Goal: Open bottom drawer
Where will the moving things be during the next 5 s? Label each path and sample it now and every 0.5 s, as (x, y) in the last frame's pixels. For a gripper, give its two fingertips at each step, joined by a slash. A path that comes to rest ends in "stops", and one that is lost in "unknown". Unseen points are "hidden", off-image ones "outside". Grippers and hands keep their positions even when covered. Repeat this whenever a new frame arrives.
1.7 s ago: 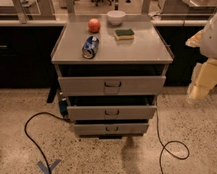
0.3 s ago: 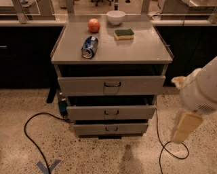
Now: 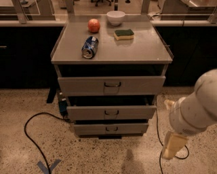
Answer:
white robot gripper with yellow fingers: (165, 102)/(165, 158) (160, 119)/(159, 168) (156, 124)/(157, 170) (154, 121)/(156, 165) (151, 116)/(153, 154) (149, 112)/(149, 146) (143, 115)/(144, 148) (135, 120)/(135, 151) (131, 124)/(130, 154) (129, 127)/(127, 156) (125, 129)/(123, 157)

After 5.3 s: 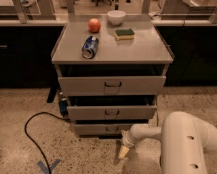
white robot gripper with yellow fingers: (122, 131)/(120, 158) (121, 128)/(119, 155) (123, 126)/(120, 152) (125, 124)/(120, 149) (127, 122)/(120, 146) (128, 121)/(120, 144) (127, 121)/(120, 143) (124, 121)/(117, 143) (124, 122)/(118, 145) (126, 123)/(120, 148) (126, 124)/(119, 149)

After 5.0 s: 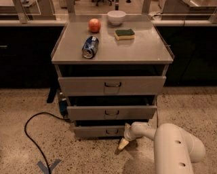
gray drawer with black handle: (111, 129) (112, 130) (112, 131) (112, 132) (112, 133) (112, 133) (112, 134) (112, 136) (112, 137) (112, 140) (112, 142)
white robot gripper with yellow fingers: (126, 124)/(119, 149) (126, 126)/(120, 151) (126, 127)/(120, 153) (126, 128)/(119, 154) (126, 129)/(119, 155) (126, 131)/(120, 157) (126, 133)/(120, 158) (127, 135)/(120, 162) (127, 138)/(120, 165) (127, 142)/(120, 168) (127, 146)/(120, 172)

